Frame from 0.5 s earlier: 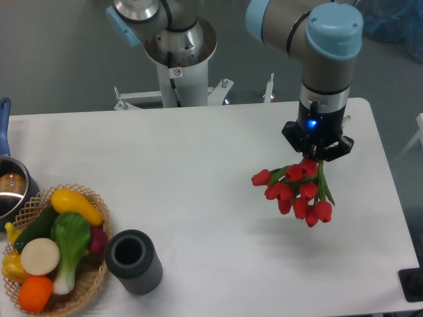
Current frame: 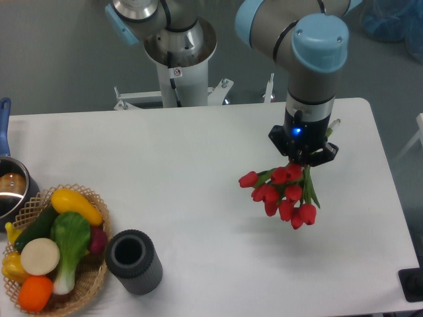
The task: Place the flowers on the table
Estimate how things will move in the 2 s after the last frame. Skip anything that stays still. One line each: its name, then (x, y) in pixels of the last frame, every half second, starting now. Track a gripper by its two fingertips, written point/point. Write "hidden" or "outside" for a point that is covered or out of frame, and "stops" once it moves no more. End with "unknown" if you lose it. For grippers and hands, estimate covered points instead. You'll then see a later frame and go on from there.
red tulip bouquet: (288, 188) (260, 196) (233, 204) (224, 213) (223, 217)
black robot gripper: (296, 162)/(305, 166) (268, 176)/(276, 180) (240, 189)/(248, 193) (228, 191)/(250, 202) (231, 188)/(265, 204)

